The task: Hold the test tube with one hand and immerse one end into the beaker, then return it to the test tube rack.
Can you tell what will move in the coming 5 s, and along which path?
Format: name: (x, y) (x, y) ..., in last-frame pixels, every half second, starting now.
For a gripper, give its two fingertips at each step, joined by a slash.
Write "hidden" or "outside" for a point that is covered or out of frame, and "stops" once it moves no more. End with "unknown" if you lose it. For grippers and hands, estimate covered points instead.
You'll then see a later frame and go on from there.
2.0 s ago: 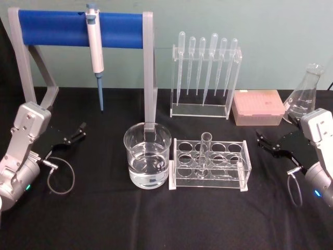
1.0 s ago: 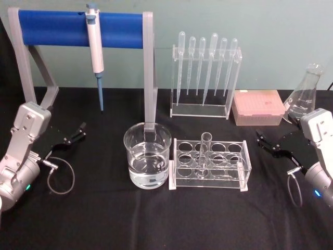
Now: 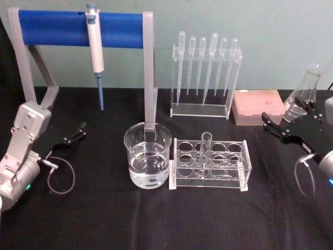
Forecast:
glass test tube: (204, 154) (204, 154) (204, 154) (204, 154) (204, 154) (204, 154) (204, 154) (204, 154) (206, 148) (210, 132) (211, 117)
robot's right gripper: (264, 118)/(296, 102) (260, 146)/(284, 120) (248, 187)/(260, 149) (224, 178)/(234, 142) (205, 171)/(216, 136) (198, 165)/(210, 132) (199, 161)/(208, 136) (203, 153)/(206, 144) (206, 149)/(209, 141) (211, 128)/(215, 120) (212, 103)/(216, 95)

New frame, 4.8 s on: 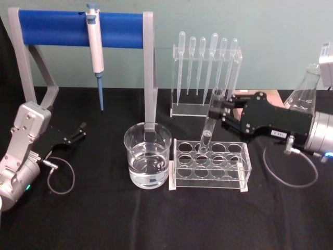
glass test tube: (211, 121) (211, 110) (211, 104) stops
robot's right gripper: (212, 114)/(215, 106) (212, 95)/(217, 87) stops

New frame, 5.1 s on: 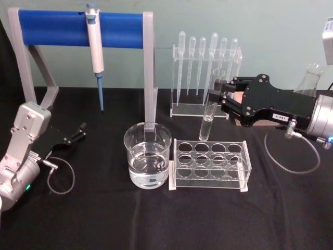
glass test tube: (211, 105) (211, 105) (211, 105) (211, 105) (211, 105) (211, 105) (204, 103) (182, 106) (156, 110) (152, 122) (152, 135)
robot's right gripper: (212, 97)/(216, 89) (212, 97)/(216, 89) (212, 97)/(216, 89) (212, 97)/(216, 89) (212, 97)/(216, 89) (212, 97)/(216, 89) (209, 96)/(213, 88) (167, 85)/(171, 76) (150, 98)/(154, 90) (148, 129)/(152, 121) (151, 132)/(154, 125)

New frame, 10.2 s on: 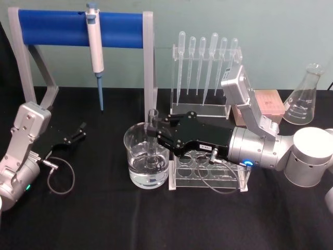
glass test tube: (152, 136) (152, 136) (152, 136) (152, 136) (152, 136) (152, 136) (152, 136) (152, 136) (154, 127) (156, 117) (181, 105)
robot's right gripper: (151, 133)/(154, 126) (151, 133)/(154, 126) (151, 133)/(154, 126) (151, 133)/(154, 126) (151, 133)/(154, 126) (151, 133)/(154, 126) (151, 133)/(154, 126) (150, 133)/(154, 126) (151, 133)/(154, 126) (154, 111)/(158, 104) (175, 82)/(179, 74)

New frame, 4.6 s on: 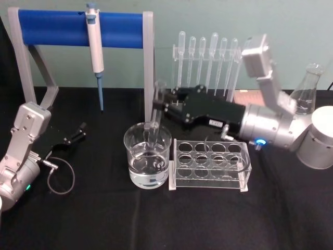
glass test tube: (156, 115) (187, 103) (210, 104) (220, 124) (214, 133) (211, 141) (209, 147) (209, 151) (208, 155) stops
robot's right gripper: (156, 106)/(160, 99) (180, 82)/(184, 74) (221, 98)/(225, 90) (223, 118)/(226, 110) (216, 127)/(220, 119) (212, 136)/(216, 128) (210, 143)/(214, 136) (209, 144)/(213, 135) (205, 150)/(216, 128) (220, 116)/(242, 87) (254, 108)/(286, 94)

